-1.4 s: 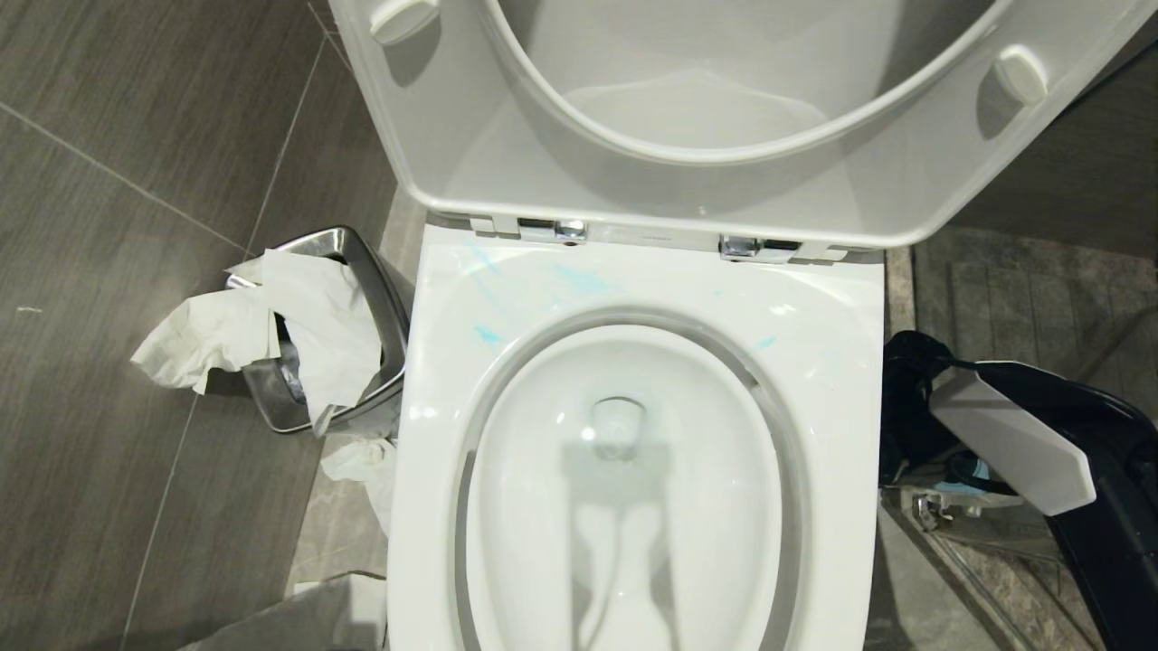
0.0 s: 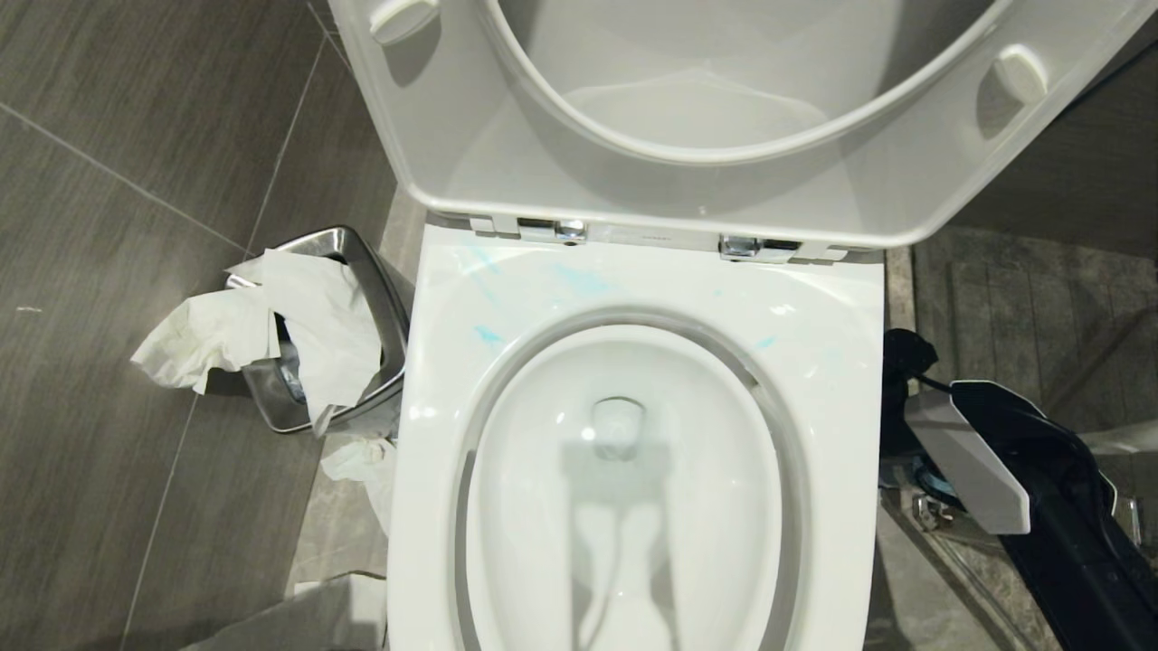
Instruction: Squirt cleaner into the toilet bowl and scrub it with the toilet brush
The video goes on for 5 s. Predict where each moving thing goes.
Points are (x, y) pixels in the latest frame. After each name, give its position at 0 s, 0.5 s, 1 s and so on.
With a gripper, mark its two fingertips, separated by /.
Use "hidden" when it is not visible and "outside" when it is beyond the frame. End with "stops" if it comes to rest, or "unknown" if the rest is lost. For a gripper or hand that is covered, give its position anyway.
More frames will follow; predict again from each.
white cleaner bottle with orange cap: hidden hidden hidden hidden hidden hidden hidden (1050, 147) (1113, 234) (1147, 280) hidden
robot's right gripper: (760, 284)/(822, 264) (761, 283)/(822, 264) (771, 279)/(813, 266) (777, 275)/(808, 265) (800, 244)/(834, 236) (832, 210)/(870, 201) (901, 179)/(946, 171) (1023, 127)/(1083, 121) outside outside/(1001, 42) outside

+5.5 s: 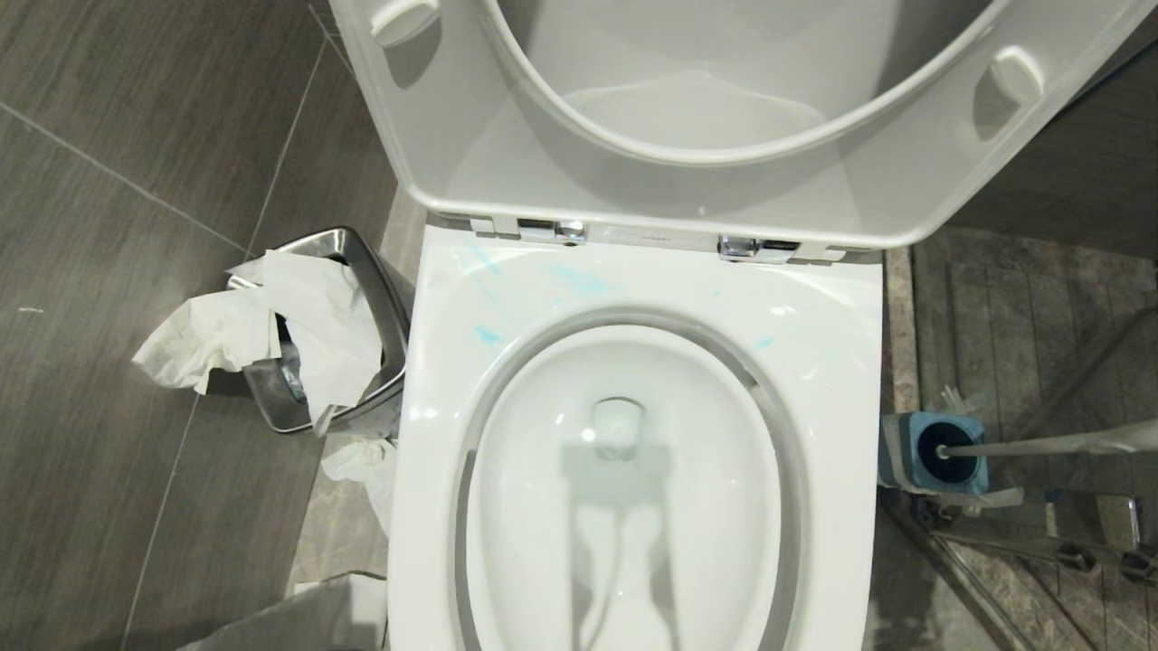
white cleaner bottle with orange cap: hidden hidden hidden hidden hidden hidden hidden hidden (1151, 389) (1016, 323) (891, 270)
robot's right gripper: outside outside outside outside outside outside outside outside outside (1022, 225)/(1103, 205) (831, 256)/(899, 229)

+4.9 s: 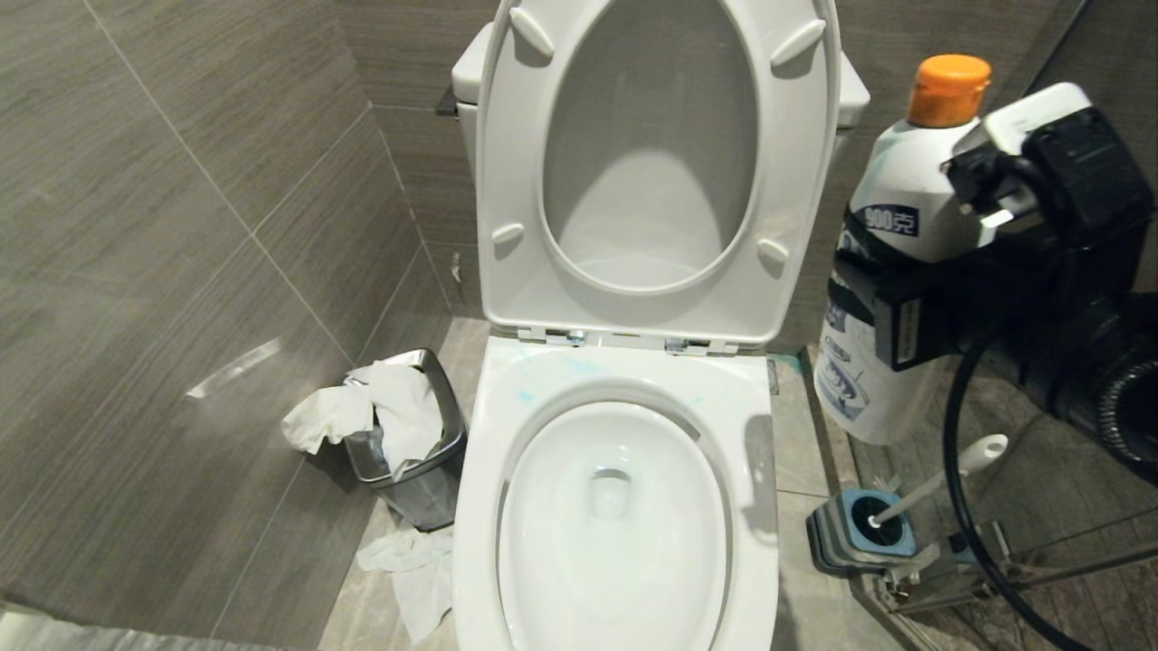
white cleaner bottle with orange cap: (899, 266) (840, 297) (820, 277) (807, 273) (794, 270) (783, 282) (799, 280) (805, 254) (793, 241) (794, 235) (796, 222)
robot's right gripper: (846, 252)/(915, 226) (786, 288)/(841, 249) (775, 281)/(813, 227) (770, 275)/(786, 217) (762, 283)/(762, 226) (749, 304)/(736, 253) (767, 308)/(749, 258) (767, 295)/(741, 248) (748, 286)/(720, 241) stops

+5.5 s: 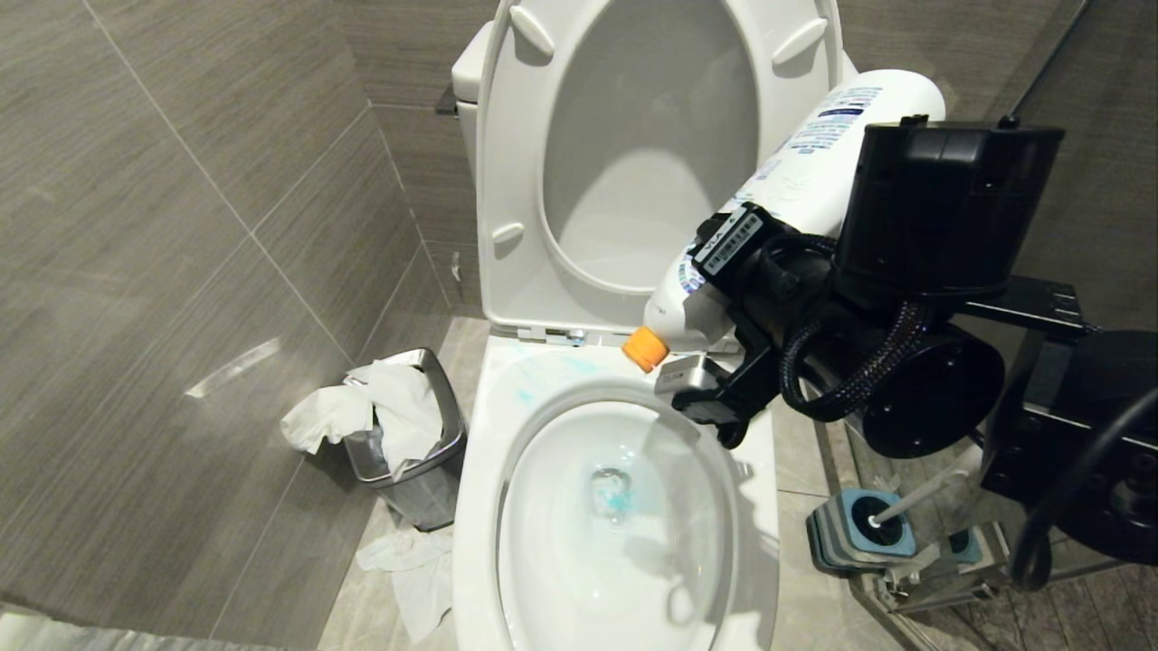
white cleaner bottle with orange cap: (798, 206) (796, 196) (827, 199) (861, 202) (925, 167) (1012, 98) (1043, 81) (1044, 81) (1000, 129) (953, 179) (906, 230)
robot's right gripper: (749, 262)/(710, 224) (745, 249)/(709, 207) (742, 280)/(726, 228) (783, 257)/(802, 193) (867, 150)/(934, 83) (930, 85)/(1005, 6) (982, 24)/outside (1017, 2)/outside (986, 93)/(1047, 85) (924, 150)/(976, 145) (886, 210)/(929, 207)

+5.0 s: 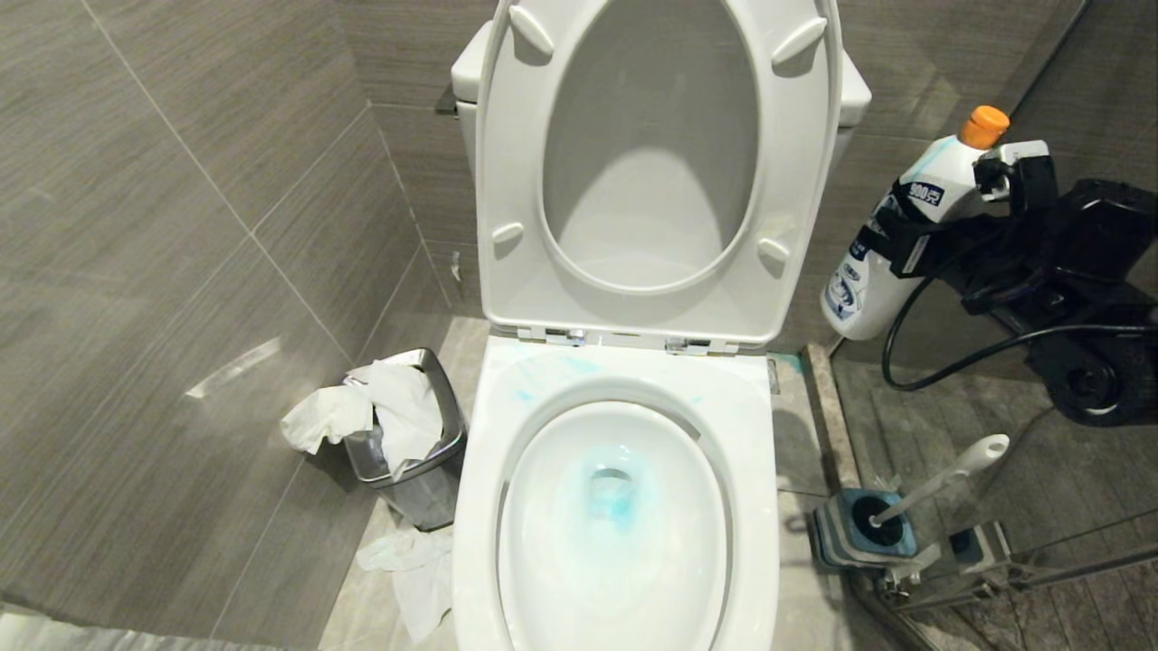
white cleaner bottle with orange cap: (906, 230) (889, 262) (869, 288) (849, 318) (828, 333) (809, 346) (799, 351) (793, 361) (794, 358) (800, 352) (806, 344)
robot's right gripper: (886, 210)/(929, 207) (867, 243)/(906, 240) (855, 269)/(891, 267) (838, 300)/(872, 297) (818, 314)/(849, 312) (794, 327)/(824, 324) (781, 330)/(810, 327) (774, 342)/(802, 338) (774, 336)/(802, 333) (776, 327)/(804, 324) (779, 308)/(807, 304)

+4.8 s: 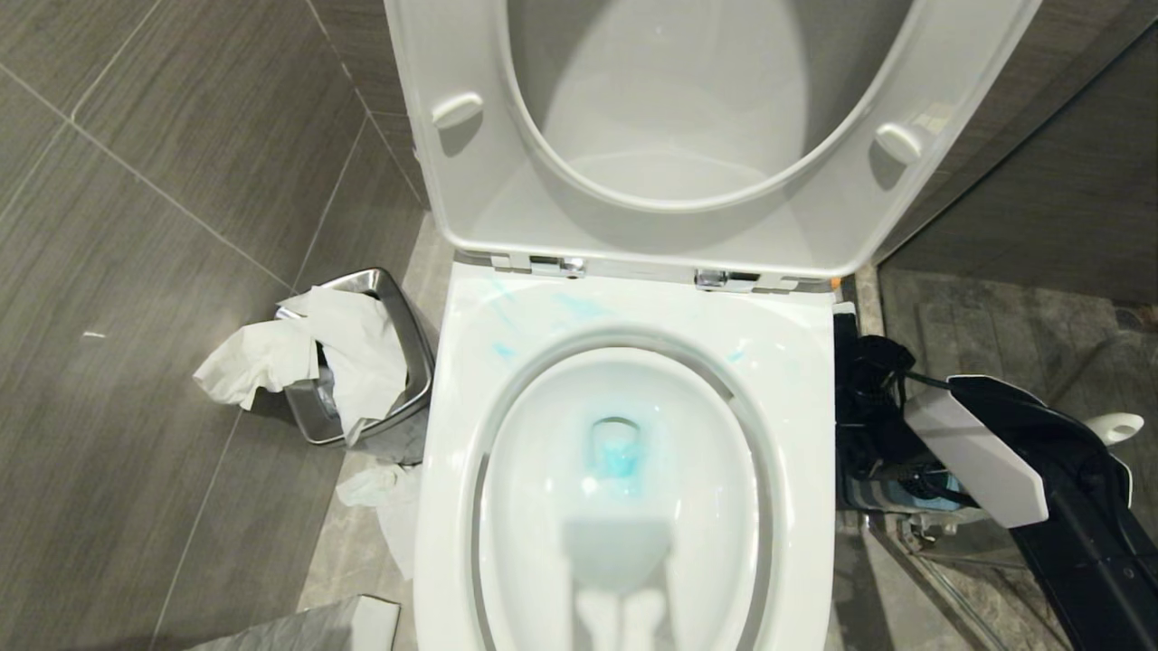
robot's right gripper: (778, 314)/(807, 311) (779, 303)/(808, 299) (785, 299)/(814, 296) (787, 288)/(817, 284) (793, 289)/(822, 286) (796, 288)/(825, 284) (795, 285)/(824, 282) (791, 289)/(821, 285) (788, 292)/(817, 288) (784, 293)/(813, 290) (778, 295)/(816, 290)

